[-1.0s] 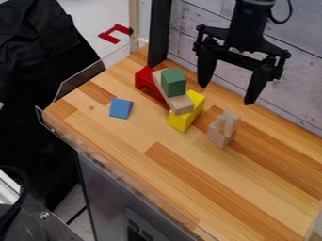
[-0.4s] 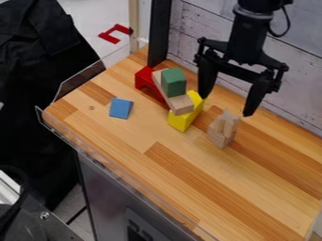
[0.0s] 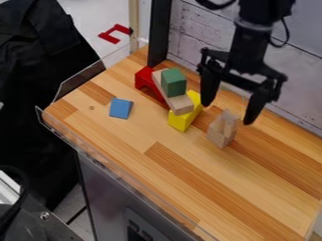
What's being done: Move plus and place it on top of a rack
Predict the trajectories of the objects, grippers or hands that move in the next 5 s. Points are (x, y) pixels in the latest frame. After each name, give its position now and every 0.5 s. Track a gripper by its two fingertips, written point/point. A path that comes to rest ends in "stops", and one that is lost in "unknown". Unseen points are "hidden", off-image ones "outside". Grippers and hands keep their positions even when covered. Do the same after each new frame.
wooden plus-shaped block: (227, 123) (227, 123) (226, 123) (226, 119) (226, 99) (210, 81) (191, 66) (183, 61) (178, 60) (178, 63) (176, 67)
black robot gripper: (205, 106)/(247, 124) (199, 110)/(239, 128) (201, 114)/(240, 132) (206, 119)/(237, 131) (209, 103)/(236, 111) (196, 87)/(221, 90) (178, 74)/(203, 74) (171, 69)/(195, 67) (167, 68)/(191, 66) (167, 71)/(191, 68) (165, 75)/(189, 72)

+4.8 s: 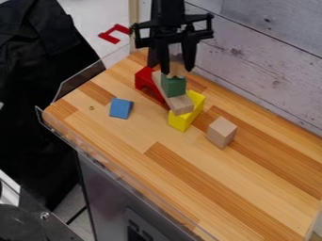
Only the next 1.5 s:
black robot gripper: (166, 74)/(189, 71) (163, 75)/(190, 72) (155, 69)/(197, 65) (175, 45)/(219, 47)

